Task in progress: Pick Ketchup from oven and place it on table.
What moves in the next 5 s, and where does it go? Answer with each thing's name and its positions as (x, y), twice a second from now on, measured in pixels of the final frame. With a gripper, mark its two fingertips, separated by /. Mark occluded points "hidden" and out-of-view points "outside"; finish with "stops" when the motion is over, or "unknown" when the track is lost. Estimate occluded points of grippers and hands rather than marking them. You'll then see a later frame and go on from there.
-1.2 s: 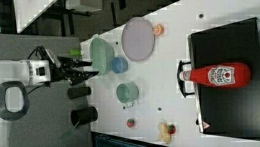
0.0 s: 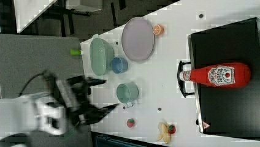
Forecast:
red ketchup bottle: (219, 76) (219, 76) (219, 75) (220, 75) (220, 75) (218, 75) (209, 75) (167, 70) (143, 68) (128, 69) (116, 70)
black robot gripper: (107, 81)/(120, 104) (153, 73)/(163, 99) (189, 65)/(195, 95) (199, 65)/(202, 91) (209, 65)/(209, 86) (213, 65)/(211, 84) (204, 64)/(203, 84) (168, 57)/(172, 82) (145, 57)/(151, 80) (130, 62)/(137, 78) (117, 67)/(124, 76)

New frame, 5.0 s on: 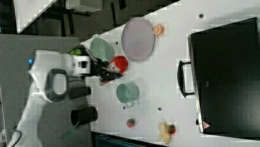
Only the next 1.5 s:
red ketchup bottle: (115, 69) (132, 75) (150, 81) (160, 84)
black robot gripper: (116, 67)/(123, 76) (128, 69)/(135, 80) (140, 71)/(148, 84) (147, 73)/(155, 86)

